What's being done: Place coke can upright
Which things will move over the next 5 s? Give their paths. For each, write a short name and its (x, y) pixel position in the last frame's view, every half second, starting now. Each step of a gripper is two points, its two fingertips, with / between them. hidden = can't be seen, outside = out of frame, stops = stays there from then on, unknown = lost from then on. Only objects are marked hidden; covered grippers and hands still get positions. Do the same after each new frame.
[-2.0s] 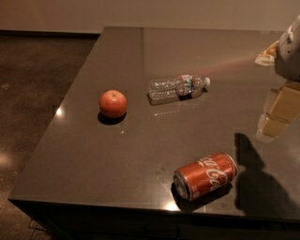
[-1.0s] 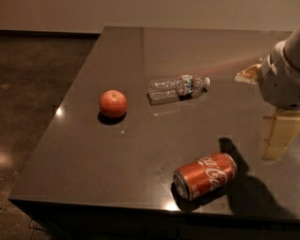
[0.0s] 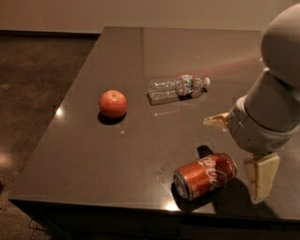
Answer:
red coke can: (205, 176) (205, 176) (205, 176) (205, 177) (204, 173) (208, 158) (214, 134) (217, 123) (220, 119) (222, 113) (224, 106)
robot gripper: (204, 122)/(256, 202) (198, 133)/(252, 212) (196, 145)/(240, 209) (197, 156)/(224, 199) (197, 156)/(217, 191) (201, 142)/(222, 175) (207, 118)/(228, 149) (210, 107)/(234, 135) (211, 102)/(237, 128) (212, 96)/(240, 121) (213, 90)/(242, 110)

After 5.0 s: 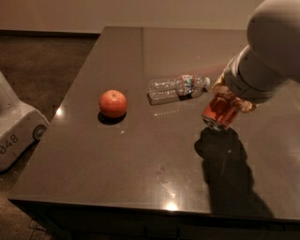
red coke can: (224, 106) (224, 100) (224, 96) (225, 94) (224, 94) (225, 91) (226, 91) (226, 96) (226, 101) (225, 101) (223, 102)
robot gripper: (213, 90)/(242, 110) (209, 88)/(237, 102) (207, 87)/(232, 94) (207, 86)/(229, 89) (205, 86)/(227, 88) (207, 83)/(229, 84) (211, 83)/(230, 80) (212, 86)/(231, 83) (212, 90)/(231, 86) (210, 95)/(231, 87) (208, 98)/(232, 88)

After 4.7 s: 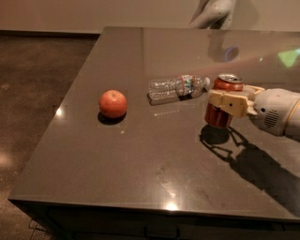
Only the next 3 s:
red coke can: (224, 101) (222, 102) (220, 105) (216, 107) (213, 110) (211, 111) (209, 113)
robot gripper: (209, 96)/(231, 88) (207, 99)/(233, 88) (205, 103)/(231, 90) (202, 105)/(227, 92) (199, 108)/(224, 95) (194, 116)/(227, 93) (189, 125)/(231, 91)

